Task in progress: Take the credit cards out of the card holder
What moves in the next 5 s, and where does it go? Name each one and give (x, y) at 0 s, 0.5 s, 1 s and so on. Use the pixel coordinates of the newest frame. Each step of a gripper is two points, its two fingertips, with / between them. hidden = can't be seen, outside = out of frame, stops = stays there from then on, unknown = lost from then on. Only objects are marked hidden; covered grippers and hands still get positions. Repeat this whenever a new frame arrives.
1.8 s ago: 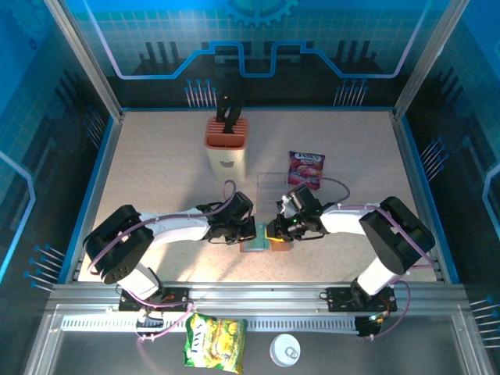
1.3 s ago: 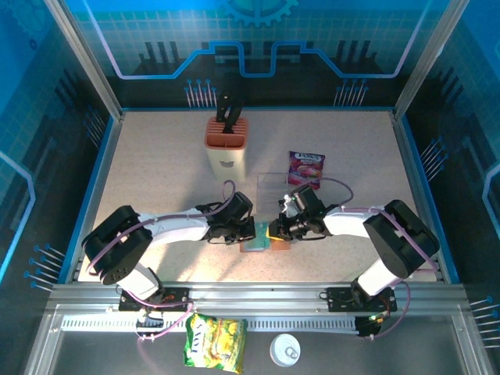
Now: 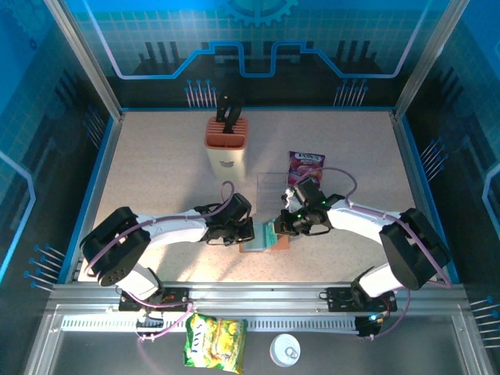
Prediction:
teal credit card: (270, 233) (271, 225) (273, 216) (276, 200) (273, 190) (273, 193) (272, 199) (272, 203) (272, 203) (272, 203) hidden
robot's left gripper: (251, 237)/(251, 237) (251, 237)/(251, 237) (250, 232)/(251, 232) (244, 229)/(247, 228) (236, 230)/(239, 229) (230, 230)/(233, 229) (228, 229)/(230, 228) (227, 230)/(230, 229) (227, 229)/(230, 228) (233, 232)/(234, 232) (240, 238)/(240, 238)
robot's right gripper: (275, 232)/(276, 232) (274, 232)/(275, 232) (277, 216)/(277, 216) (281, 200)/(281, 200) (276, 188)/(276, 188) (275, 191)/(275, 191) (274, 197)/(274, 197) (274, 201)/(274, 200) (273, 194)/(274, 190) (269, 196)/(271, 193) (265, 206)/(268, 205)

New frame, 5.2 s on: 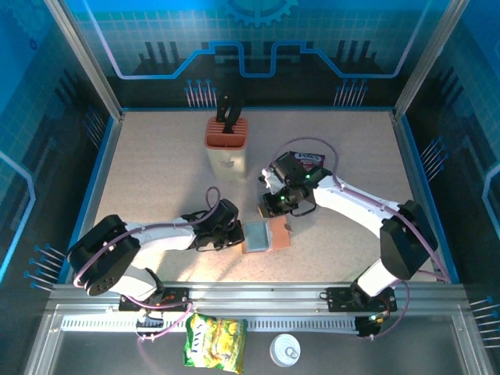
robot's left gripper: (241, 239)/(241, 239) (240, 236)/(240, 236) (240, 236)/(240, 236) (244, 234)/(244, 234) (242, 237)/(242, 237) (243, 236)/(243, 236) (243, 236)/(243, 236) (243, 229)/(249, 227) (251, 234)/(257, 231) (258, 232)/(262, 230) (271, 226)/(275, 224)
robot's right gripper: (263, 214)/(265, 213) (257, 230)/(262, 229) (255, 234)/(262, 235) (256, 236)/(263, 236) (255, 237)/(261, 237) (258, 238)/(265, 238) (265, 240)/(271, 240) (263, 239)/(269, 240) (262, 238)/(267, 240) (266, 234)/(271, 235) (286, 230)/(293, 230)

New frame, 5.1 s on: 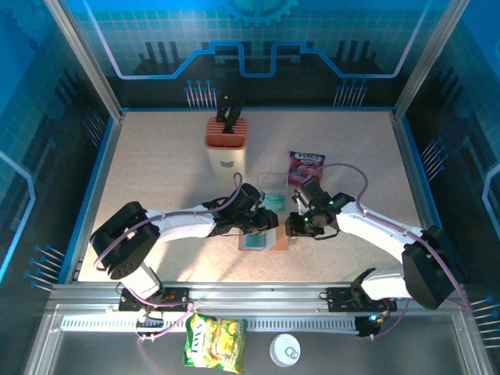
robot's left gripper: (273, 227)/(278, 225) (279, 232)/(287, 229) (279, 232)/(287, 229) (278, 233)/(287, 230) (274, 237)/(283, 234) (266, 238)/(275, 235) (259, 233)/(268, 230) (239, 232)/(242, 231) (237, 237)/(238, 237) stops
robot's right gripper: (289, 231)/(297, 232) (296, 237)/(304, 237) (296, 239)/(304, 239) (295, 238)/(306, 236) (295, 238)/(309, 236) (291, 232)/(304, 231) (283, 223)/(294, 222) (258, 222)/(267, 223) (249, 229)/(257, 230) (248, 233)/(256, 234) (249, 235)/(256, 236)

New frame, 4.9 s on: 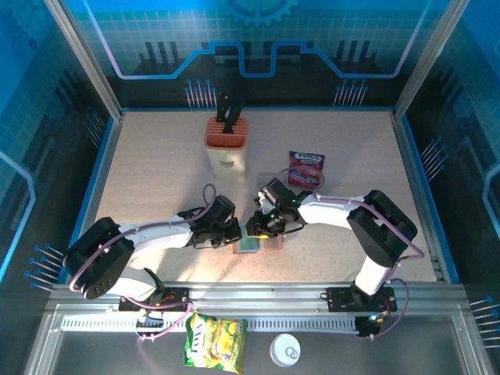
teal credit card: (249, 238) (251, 238) (252, 237) (252, 237) (252, 238) (251, 238) (251, 238) (254, 238) (260, 235) (267, 225) (272, 207)
robot's right gripper: (248, 235)/(255, 236) (253, 235)/(260, 235) (253, 233)/(260, 233) (255, 234)/(262, 234) (255, 235)/(262, 235) (256, 237)/(263, 238) (255, 237)/(261, 238) (258, 236)/(260, 237) (264, 234)/(265, 234) (275, 227)/(275, 227) (275, 203)/(275, 203)

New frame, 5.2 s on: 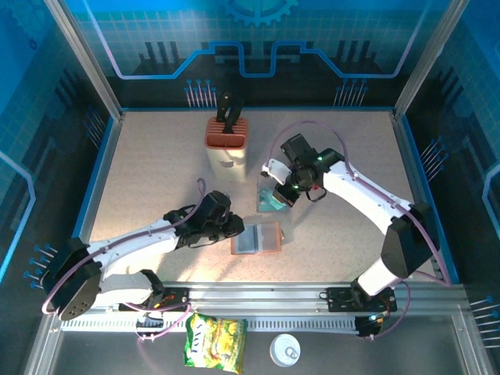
robot's left gripper: (237, 229)/(241, 227) (228, 229)/(235, 227) (224, 233)/(231, 230) (226, 237)/(232, 234) (228, 238)/(230, 237) (230, 241)/(230, 241) stops
robot's right gripper: (277, 197)/(277, 197) (277, 189)/(277, 189) (275, 192)/(275, 192) (278, 197)/(278, 193) (271, 203)/(273, 199) (264, 223)/(266, 223) (252, 226)/(254, 227) (247, 231)/(252, 231) (244, 234)/(250, 234) (244, 236)/(251, 237) (248, 239)/(255, 240)

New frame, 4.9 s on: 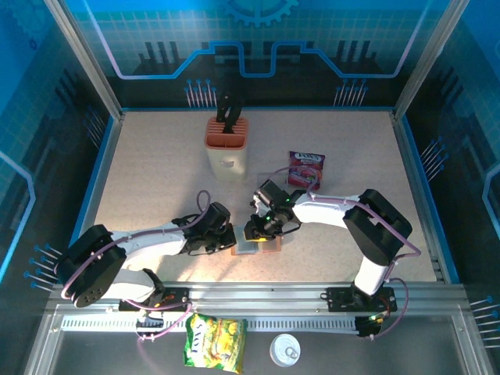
robot's left gripper: (233, 242)/(233, 242) (232, 242)/(232, 242) (232, 236)/(234, 235) (236, 236)/(241, 234) (237, 237)/(243, 234) (238, 237)/(244, 234) (239, 237)/(245, 234) (239, 238)/(245, 235) (241, 238)/(245, 235) (248, 230)/(252, 227) (262, 232)/(265, 230)
robot's right gripper: (247, 239)/(254, 240) (250, 240)/(256, 240) (250, 240)/(256, 240) (251, 240)/(256, 240) (253, 241)/(257, 241) (255, 241)/(258, 241) (256, 242)/(258, 242) (257, 242)/(258, 242) (256, 240)/(258, 240) (261, 229)/(263, 229) (278, 222)/(280, 223)

